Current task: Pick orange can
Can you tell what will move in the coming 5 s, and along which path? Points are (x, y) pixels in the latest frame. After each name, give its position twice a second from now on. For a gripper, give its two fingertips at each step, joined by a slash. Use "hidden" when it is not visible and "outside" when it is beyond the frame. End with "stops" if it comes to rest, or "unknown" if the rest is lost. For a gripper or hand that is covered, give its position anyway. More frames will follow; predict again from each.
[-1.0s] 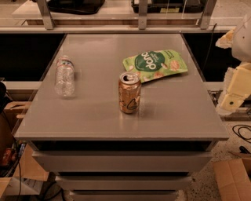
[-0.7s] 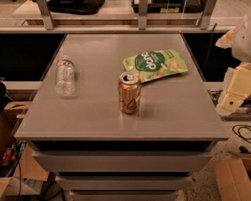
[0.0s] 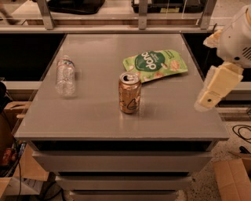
robot gripper: (200, 108)/(205, 42) (181, 106)/(191, 46) (167, 109)/(181, 54) (159, 111)/(173, 59) (151, 112)/(164, 62) (144, 111)/(155, 62) (138, 111)/(147, 63) (131, 108)/(137, 66) (121, 97)/(124, 73) (119, 94)/(120, 72) (120, 92)/(122, 69)

